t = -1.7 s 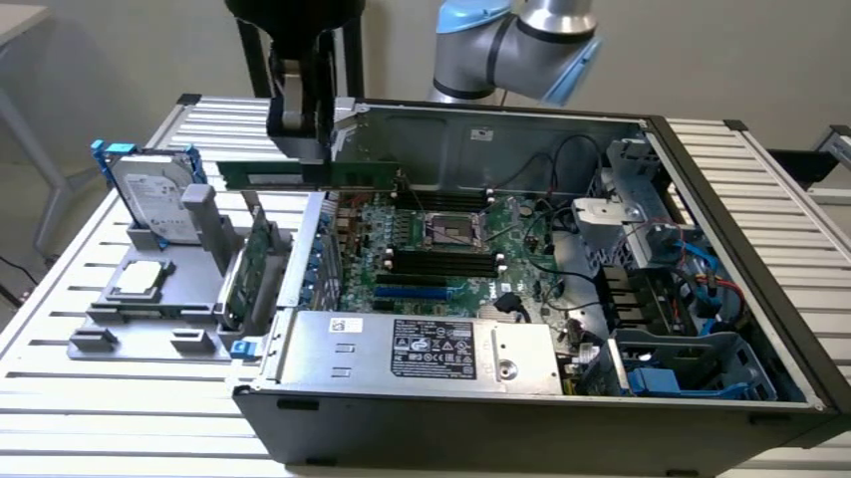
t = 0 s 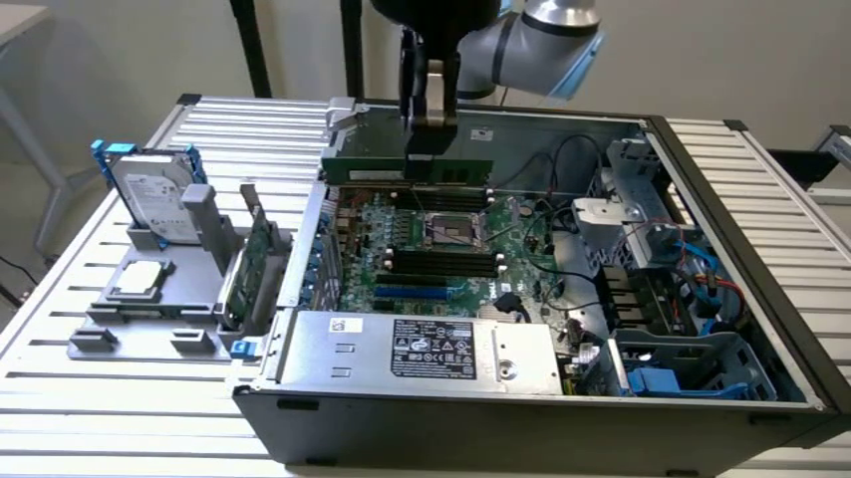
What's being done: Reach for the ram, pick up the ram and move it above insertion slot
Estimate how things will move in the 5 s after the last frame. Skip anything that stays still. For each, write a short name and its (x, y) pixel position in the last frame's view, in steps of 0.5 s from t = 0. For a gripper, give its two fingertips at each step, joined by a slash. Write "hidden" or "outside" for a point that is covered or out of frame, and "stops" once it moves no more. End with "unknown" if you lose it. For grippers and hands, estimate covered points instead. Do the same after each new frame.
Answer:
green RAM stick: (407, 171) (426, 167) (441, 167) (455, 170) (458, 174) (462, 177) (465, 181) (469, 180) stops
gripper: (436, 174)/(437, 178) (454, 169)/(455, 172) (469, 168)/(470, 171) (480, 173)/(480, 176) (485, 179)/(486, 181) (487, 183)/(487, 186) (486, 185)/(487, 188) (486, 186)/(486, 188) (493, 183)/(493, 186) stops

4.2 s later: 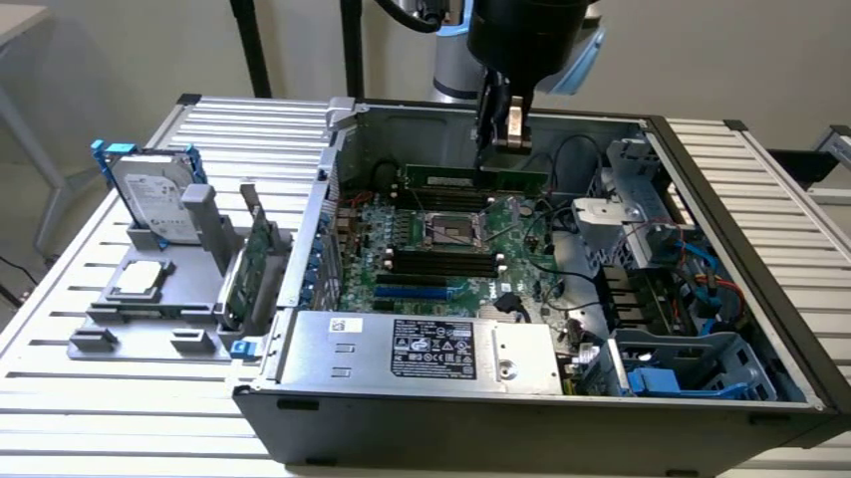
green RAM stick: (475, 179) (475, 179) (475, 179) (477, 179) (489, 179) (503, 179) (518, 179) (529, 178) (528, 175) (519, 174) (505, 172)
gripper: (495, 183)/(496, 186) (495, 183)/(496, 185) (495, 183)/(496, 185) (496, 183)/(496, 186) (506, 183)/(507, 186) (522, 183)/(523, 186) (536, 183)/(536, 186) (546, 182)/(547, 185) (546, 179)/(547, 182) (534, 177)/(535, 179) (522, 175)/(522, 177)

